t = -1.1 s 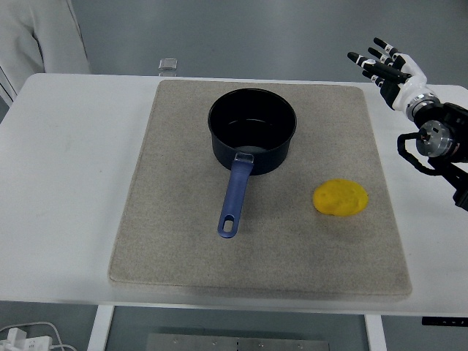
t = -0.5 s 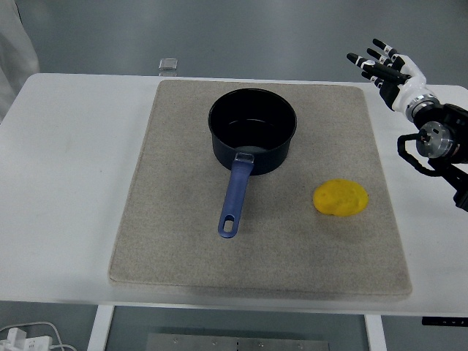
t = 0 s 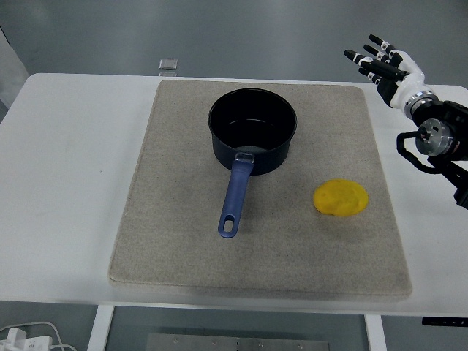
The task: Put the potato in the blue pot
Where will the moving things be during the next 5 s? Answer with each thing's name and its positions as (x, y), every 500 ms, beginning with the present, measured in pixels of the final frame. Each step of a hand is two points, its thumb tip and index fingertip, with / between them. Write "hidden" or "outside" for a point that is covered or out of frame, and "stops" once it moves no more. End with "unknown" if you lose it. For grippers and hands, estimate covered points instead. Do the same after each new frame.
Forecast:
yellow potato: (340, 197) (340, 197) (340, 197) (340, 197) (340, 197) (340, 197) (340, 197) (340, 197) (339, 196) (341, 193) (366, 157)
black and white robot hand: (345, 53)/(370, 37) (350, 54)/(375, 30) (359, 58)/(383, 22) (367, 126)/(377, 70) (353, 202)/(346, 141) (346, 216)/(337, 159) (344, 219)/(331, 164) (343, 217)/(332, 167) (341, 216)/(329, 174) (344, 212)/(332, 171) (367, 177)/(357, 135)

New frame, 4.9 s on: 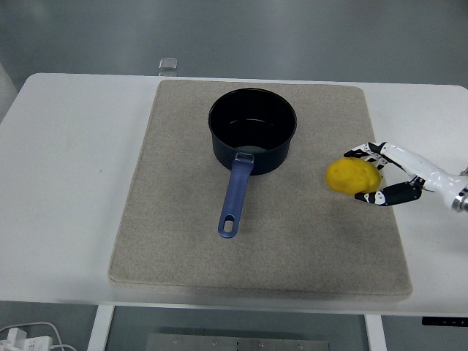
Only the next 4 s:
yellow potato: (353, 176) (390, 105) (364, 79) (290, 79) (250, 94) (248, 111) (245, 133) (249, 142) (257, 135)
black and white robot hand: (355, 196)/(344, 155) (389, 127)/(383, 82) (364, 100)/(359, 54) (292, 99)/(284, 56) (251, 112)/(243, 71) (249, 128)/(242, 88) (248, 135)/(247, 89) (252, 127)/(251, 74) (304, 89)/(318, 51)

